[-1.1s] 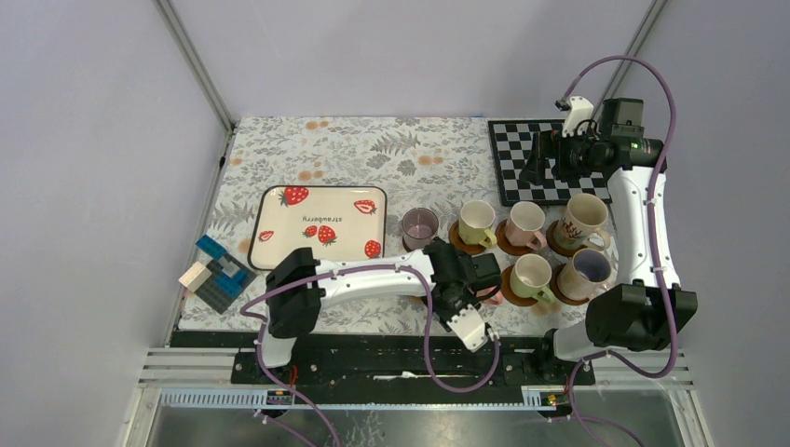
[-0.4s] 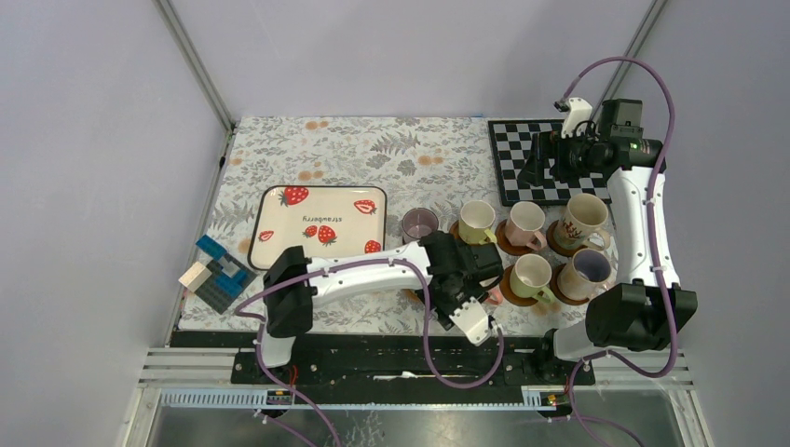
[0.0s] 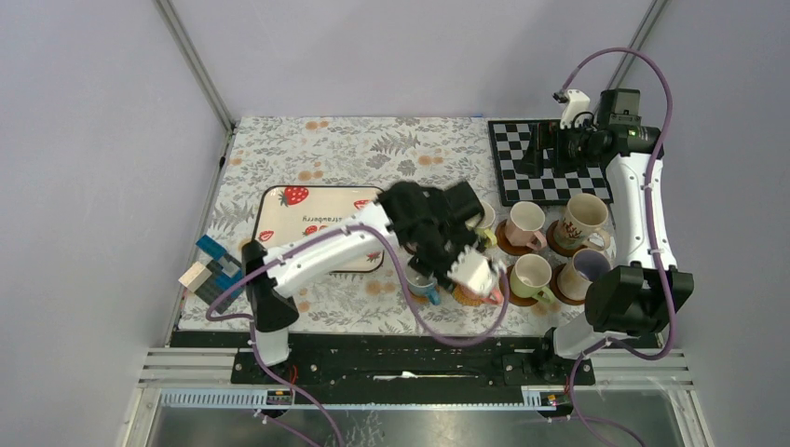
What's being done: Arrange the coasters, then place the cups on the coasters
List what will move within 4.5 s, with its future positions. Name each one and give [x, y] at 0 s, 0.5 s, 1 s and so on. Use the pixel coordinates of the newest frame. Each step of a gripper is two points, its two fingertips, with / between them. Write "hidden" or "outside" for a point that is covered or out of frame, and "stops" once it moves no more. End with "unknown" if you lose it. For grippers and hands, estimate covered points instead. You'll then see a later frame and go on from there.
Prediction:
strawberry-patterned tray: [318, 228] [318, 228] [318, 228] [318, 228] [318, 229] [319, 232] [321, 239] [323, 250] stops
robot's left gripper: [451, 247]/[434, 271] [316, 188]/[330, 204] [298, 234]/[314, 250] [308, 249]/[320, 263] [322, 258]/[330, 274] [321, 271]/[323, 287] [328, 282]/[328, 288] [333, 295]/[332, 301] [331, 291]/[329, 309] [329, 159]/[349, 186]
robot's right gripper: [517, 169]/[546, 164] [517, 155]/[545, 150] [517, 152]/[545, 148] [518, 149]/[545, 145] [519, 148]/[546, 144] [518, 150]/[545, 146] [518, 150]/[545, 146] [518, 150]/[545, 146] [519, 148]/[546, 144] [522, 137]/[549, 130]

